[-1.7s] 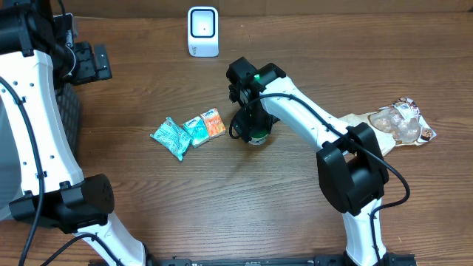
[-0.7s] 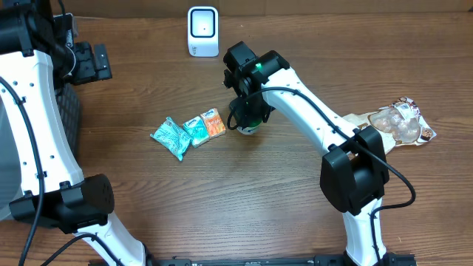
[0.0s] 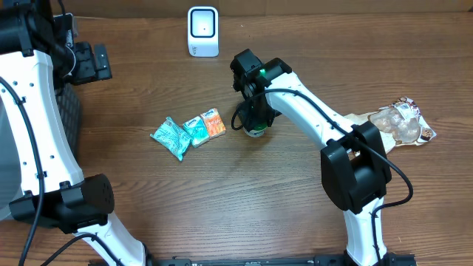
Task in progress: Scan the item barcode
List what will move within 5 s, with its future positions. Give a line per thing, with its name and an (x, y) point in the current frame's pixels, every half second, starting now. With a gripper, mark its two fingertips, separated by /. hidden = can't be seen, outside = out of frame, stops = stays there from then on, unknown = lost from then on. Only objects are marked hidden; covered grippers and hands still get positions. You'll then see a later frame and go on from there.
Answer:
white jar with green lid: (256, 125) (255, 124) (254, 123) (252, 113) (249, 103) (250, 88) (253, 82) (220, 44) (213, 21) (209, 13) (206, 14)
robot's right gripper: (249, 125)/(267, 115) (244, 122)/(268, 112) (243, 117)/(265, 111) (245, 118)/(265, 113) (238, 114)/(257, 111) (250, 75)/(260, 79) (254, 71)/(261, 75) (213, 39)/(234, 30) (207, 7)/outside (203, 19)/(216, 4) (204, 29)/(213, 13)

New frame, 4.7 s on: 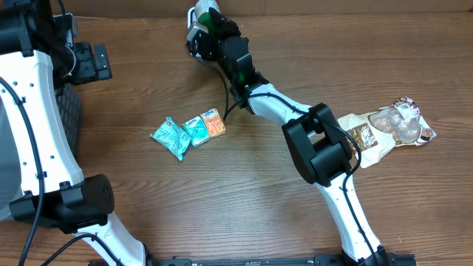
white jar with green lid: (207, 15) (205, 14) (203, 13) (202, 15) hidden hidden (347, 99) (346, 105) stops
robot's right gripper: (202, 28)/(212, 12) (204, 29)/(213, 12) (201, 26)/(207, 9) (200, 35)/(206, 17) (205, 23)/(216, 6) (263, 43)/(286, 30) (327, 81)/(348, 81) (343, 96)/(364, 99) (337, 87)/(372, 94) (273, 75)/(296, 80) (227, 112)/(241, 116)

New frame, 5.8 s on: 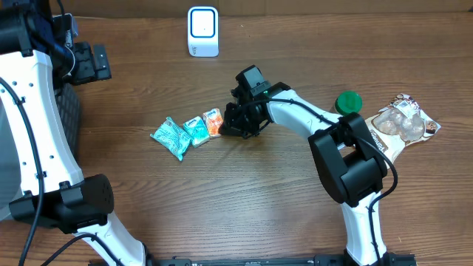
orange tissue pack: (214, 123) (245, 120) (222, 108) (220, 75) (223, 59) (216, 58) (221, 7) (210, 10) (205, 15) (204, 22) (254, 47)
robot's right gripper: (223, 132)/(224, 132) (255, 128)/(255, 128) (234, 116)/(234, 117) (231, 89)/(231, 89) (237, 78)/(237, 78) (229, 73)/(229, 73) (231, 13)/(231, 13) (220, 12)/(220, 12) (218, 27)/(218, 27) (217, 25)/(217, 25) (229, 20)/(230, 20)

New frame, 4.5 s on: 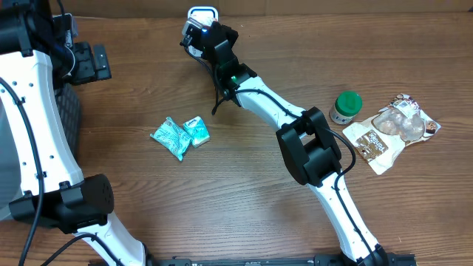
orange tissue pack: (204, 22) (254, 47) (304, 71) (347, 94) (362, 109) hidden hidden (370, 115) stops
robot's right gripper: (217, 25)/(217, 25) (229, 20)/(230, 20) (299, 73)/(299, 73) (355, 102)/(355, 102) (363, 110)/(390, 120) (337, 105)/(373, 119) (254, 79)/(287, 82) (215, 113)/(231, 113) (203, 131)/(213, 131) (206, 137)/(213, 136) (203, 136)/(210, 136)

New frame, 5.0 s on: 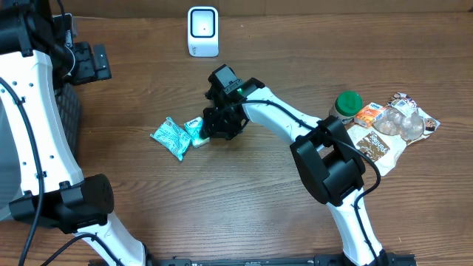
small teal tissue pack: (197, 132) (212, 135) (227, 116) (243, 92) (255, 75) (251, 75) (224, 25) (217, 23) (209, 20) (234, 29) (299, 51)
robot's right gripper: (203, 136)/(210, 136) (215, 141)/(215, 141) (247, 116)/(247, 116) (258, 94)/(258, 94) (266, 85)/(266, 85) (266, 94)/(266, 94) (225, 30)/(225, 30) (216, 25)/(216, 24) (219, 27)/(219, 27) (219, 35)/(219, 35) (296, 37)/(296, 37)

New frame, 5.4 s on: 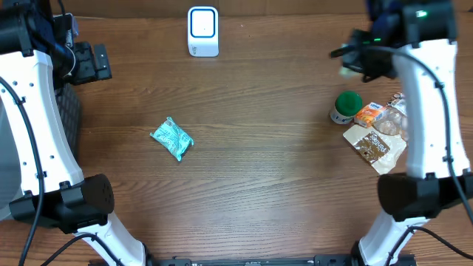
small teal tissue pack: (350, 68) (367, 123) (353, 148) (353, 148) (353, 148) (353, 148) (353, 148) (353, 148) hidden (353, 148) (353, 148)
teal wipes packet: (171, 138) (171, 138) (171, 138) (171, 138) (171, 138) (177, 138) (206, 135) (228, 137) (228, 137) (228, 137) (225, 132)
robot's right gripper: (361, 71)/(362, 71) (377, 100)/(388, 107) (342, 88)/(355, 94) (232, 93)/(249, 95) (185, 130)/(206, 136) (183, 141)/(196, 144) (208, 142)/(210, 142) (235, 131)/(244, 124) (254, 112)/(270, 112) (238, 132)/(250, 134) (236, 133)/(237, 133)

